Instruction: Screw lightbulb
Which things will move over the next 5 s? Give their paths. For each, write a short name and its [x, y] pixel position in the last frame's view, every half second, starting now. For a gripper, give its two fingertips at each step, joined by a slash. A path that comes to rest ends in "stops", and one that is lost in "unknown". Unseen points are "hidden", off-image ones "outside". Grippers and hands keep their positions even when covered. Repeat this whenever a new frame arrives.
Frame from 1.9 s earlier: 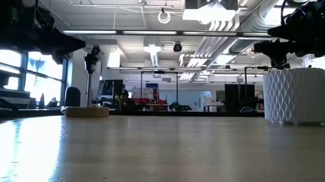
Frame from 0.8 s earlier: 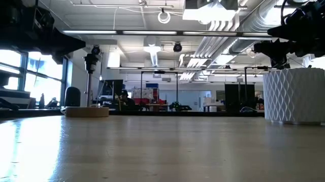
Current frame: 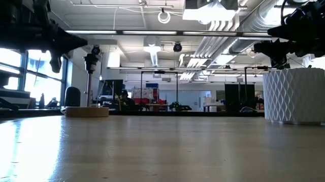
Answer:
white light bulb: hidden hidden hidden hidden hidden hidden hidden hidden hidden [145, 99] [193, 92]
robot's left gripper: [88, 40]/[88, 40] [86, 10]/[85, 8] [42, 51]/[38, 47] outside outside outside outside outside outside [159, 93]/[164, 84] [195, 75]/[197, 69]

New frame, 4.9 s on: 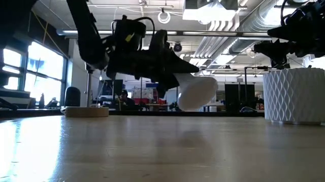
white light bulb: [194, 90] [188, 99] [193, 101] [198, 103] [201, 105] [198, 105] [195, 105] [194, 105] [197, 106] [201, 106] [202, 106]
robot's left gripper: [195, 79]/[197, 71] [189, 85]/[192, 86] [193, 89]/[194, 95] [196, 93]/[195, 104] [189, 98]/[191, 108] [165, 111]/[171, 116] [147, 96]/[151, 97] [121, 38]/[124, 36] [104, 55]/[107, 53] [103, 72]/[107, 71] [85, 105]/[93, 108]

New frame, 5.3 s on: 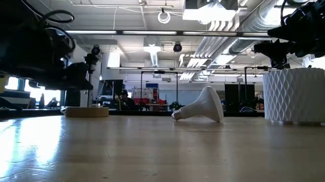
white light bulb: [203, 106] [203, 106] [203, 106] [201, 106] [198, 106] [195, 106] [194, 106] [197, 106] [200, 106] stops
lamp stand with wooden base: [88, 90] [88, 90] [88, 90] [88, 90] [88, 90] [97, 89] [114, 81] [129, 78] [136, 82] stops
robot's left gripper: [80, 85]/[92, 85] [73, 80]/[87, 81] [83, 89]/[93, 89] [81, 82]/[94, 85] [91, 81]/[102, 83] [102, 82]/[107, 83] [120, 73]/[121, 73] [139, 60]/[140, 59] [146, 69]/[148, 69] [124, 59]/[129, 57] [127, 32]/[124, 25]

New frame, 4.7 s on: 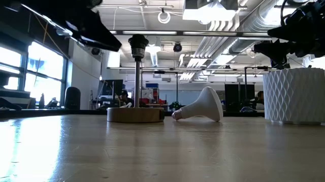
white light bulb: [203, 106] [203, 106] [202, 106] [201, 106] [198, 106] [196, 106] [197, 106] [200, 106] [202, 106] stops
white textured lampshade: [296, 96] [296, 96] [296, 96] [296, 96] [296, 96] [296, 96] [290, 95] [264, 93] [249, 95] [249, 99] [249, 100]
robot's left gripper: [118, 47]/[119, 45] [160, 36]/[161, 33] [196, 61]/[203, 62] [192, 70]/[198, 71] [193, 70]/[198, 71] [192, 70]/[198, 71] [192, 69]/[198, 71] [194, 67]/[200, 68] stops
robot's right gripper: [268, 36]/[255, 49] [267, 36]/[254, 49] [282, 2]/[262, 26] outside outside [295, 50]/[294, 53] [297, 79]/[295, 79] [268, 78]/[268, 78] [243, 82]/[243, 82] [243, 90]/[245, 91] [236, 56]/[240, 60]

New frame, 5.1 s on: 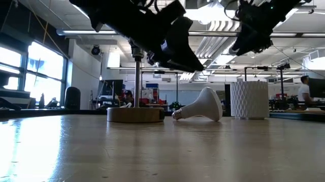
white light bulb: [202, 106] [201, 106] [198, 106] [197, 106] [197, 106] [198, 106] [203, 106] [211, 106] [217, 106] [220, 106] [222, 105]
robot's left gripper: [193, 71]/[200, 70] [183, 85]/[192, 86] [178, 98]/[186, 101] [185, 60]/[194, 63] [188, 70]/[203, 73] [190, 98]/[201, 101] [182, 107]/[193, 110] [193, 108]/[198, 110] [202, 99]/[203, 99] [204, 96]/[207, 96] [210, 105]/[213, 105]
robot's right gripper: [234, 50]/[238, 55] [245, 61]/[247, 68] [244, 67]/[246, 73] [244, 67]/[246, 73] [240, 65]/[243, 71] [240, 65]/[243, 70] [240, 65]/[243, 70] [243, 62]/[245, 67] [254, 53]/[255, 60] [267, 110]/[274, 112] [239, 122]/[247, 122]

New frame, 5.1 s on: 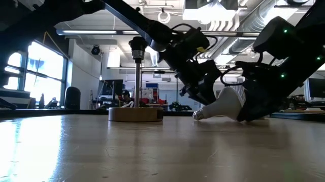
white light bulb: [222, 105] [226, 93] [226, 81] [220, 103] [222, 104] [221, 104] [214, 103] [211, 96] [184, 42] [142, 7] [138, 2]
robot's left gripper: [212, 106]/[215, 106] [213, 103]/[216, 103] [204, 89]/[207, 91] [194, 108]/[196, 110] [189, 103]/[191, 105] [198, 109]/[202, 109] [210, 118]/[215, 119] [193, 121]/[195, 128] [161, 57]/[164, 65] outside [113, 16]/[116, 14]
robot's right gripper: [238, 123]/[246, 123] [232, 107]/[239, 108] [231, 95]/[236, 98] [235, 114]/[240, 115] [241, 106]/[249, 114] [220, 111]/[232, 124] [205, 108]/[216, 121] [211, 110]/[216, 115] [181, 59]/[185, 64] [141, 18]/[143, 24] [126, 15]/[128, 20]

